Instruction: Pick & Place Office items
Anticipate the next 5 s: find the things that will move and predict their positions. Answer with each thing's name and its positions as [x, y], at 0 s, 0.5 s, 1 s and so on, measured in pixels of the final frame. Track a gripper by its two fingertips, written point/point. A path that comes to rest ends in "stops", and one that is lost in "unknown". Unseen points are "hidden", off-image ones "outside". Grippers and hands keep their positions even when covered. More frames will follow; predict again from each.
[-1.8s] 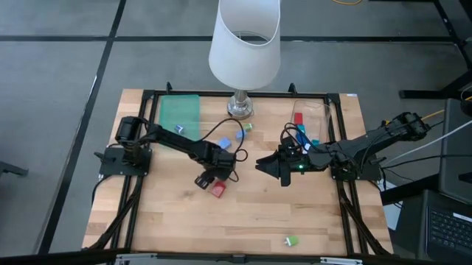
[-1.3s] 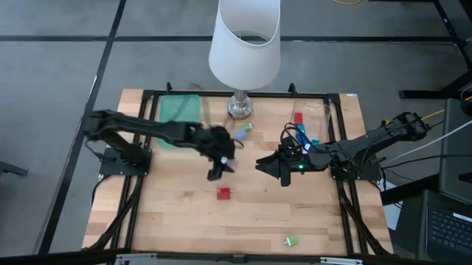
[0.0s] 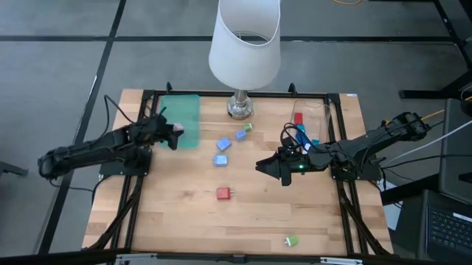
pale pink charger: [178, 129] [186, 135] [191, 138] [191, 138] [191, 138] [191, 138] [191, 138] [191, 138] hidden hidden [191, 138]
red charger: [223, 194] [223, 194] [223, 194] [223, 194] hidden hidden hidden hidden hidden [218, 151] [200, 149]
robot's left gripper: [178, 127]/[183, 131] [176, 119]/[186, 125] [189, 133]/[192, 141] [204, 161]/[205, 175] [222, 188]/[222, 205] [222, 186]/[224, 201] [223, 187]/[224, 202] [230, 192]/[233, 201] [243, 164]/[245, 174] [218, 153]/[216, 161] [203, 146]/[201, 154]
robot's right gripper: [256, 168]/[257, 164] [256, 166]/[257, 163] [256, 166]/[257, 162] [256, 166]/[257, 161] [256, 170]/[257, 165] [258, 179]/[258, 173] [259, 180]/[258, 174] [258, 179]/[258, 173] [258, 179]/[258, 173] [262, 167]/[261, 158] [284, 195]/[274, 185]

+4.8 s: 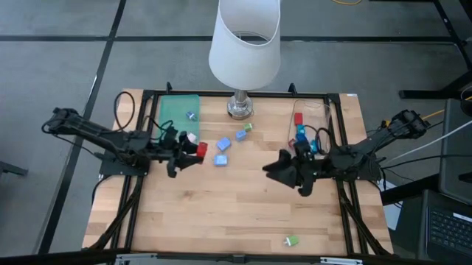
red charger: [201, 150] [198, 147] [190, 148] [183, 139] [181, 136] [181, 135] [181, 138] [181, 139] [180, 140] [177, 139] [172, 136]
robot's left gripper: [206, 151]/[204, 159] [202, 147]/[201, 156] [192, 148]/[193, 156] [185, 139]/[185, 147] [184, 136]/[185, 143] [184, 136]/[185, 143] [184, 137]/[185, 144] [185, 141]/[184, 147] [183, 141]/[184, 148] [171, 137]/[176, 143] [168, 133]/[174, 139]
robot's right gripper: [266, 174]/[263, 168] [311, 204]/[302, 192] [317, 192]/[309, 181] [345, 210]/[334, 202] [317, 221]/[308, 214] [349, 222]/[338, 218] [377, 196]/[365, 192] [383, 174]/[374, 163] [323, 151]/[319, 140] [305, 157]/[302, 147] [304, 166]/[300, 157]

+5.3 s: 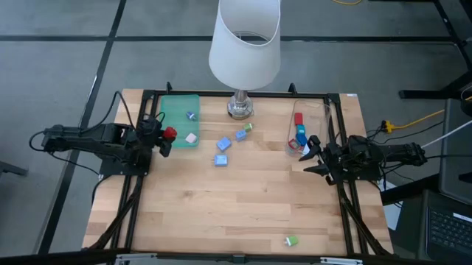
light blue charger: [221, 160] [221, 160] [221, 160] [221, 160] [221, 160] [221, 160] [221, 160] [221, 160] [221, 162] [221, 163] [221, 138]
robot's left gripper: [168, 133]/[174, 138] [169, 135]/[175, 140] [171, 136]/[178, 139] [170, 127]/[178, 130] [176, 124]/[188, 129] [200, 140]/[203, 152] [226, 156]/[224, 171] [221, 154]/[221, 168] [221, 151]/[222, 165] [220, 160]/[221, 174] [236, 166]/[238, 173]

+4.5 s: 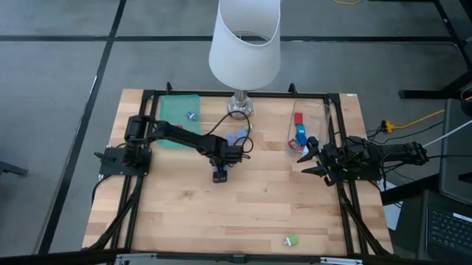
light blue charger: [221, 163] [221, 138] [221, 113] [221, 93] hidden hidden hidden hidden hidden hidden hidden
robot's left gripper: [220, 160]/[221, 174] [236, 166]/[238, 173] [259, 119]/[260, 125] [213, 88]/[218, 94] [171, 110]/[178, 116] [182, 120]/[189, 123] [177, 112]/[184, 115] [180, 106]/[190, 111] [206, 120]/[212, 127] [229, 133]/[231, 147] [232, 132]/[227, 146]

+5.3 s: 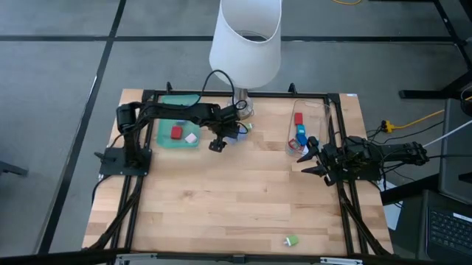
periwinkle blue charger: [231, 138] [231, 139] [240, 139] [249, 139] [227, 131] [204, 123] [181, 115] hidden hidden [192, 126] [192, 126]
robot's left gripper: [231, 130]/[227, 143] [230, 138]/[226, 148] [237, 150]/[237, 154] [249, 142]/[249, 146] [224, 143]/[225, 147] [187, 136]/[190, 138] [177, 122]/[185, 126] [200, 117]/[209, 123] [219, 121]/[228, 127] [244, 137]/[252, 146] [238, 131]/[249, 140]

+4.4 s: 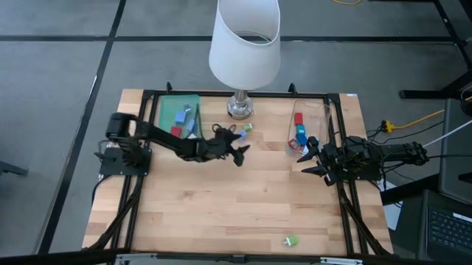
small blue charger: [240, 135] [240, 135] [240, 135] [240, 135] [240, 135] [242, 136] [247, 144] [226, 140] [191, 129] [180, 130] [180, 132]
robot's left gripper: [242, 136]/[250, 145] [240, 129]/[251, 137] [230, 134]/[240, 142] [235, 136]/[243, 144] [238, 131]/[247, 139] [247, 133]/[250, 137] [257, 146]/[259, 149] [240, 141]/[243, 145] [189, 129]/[193, 133] [180, 131]/[184, 134] [192, 121]/[199, 128]

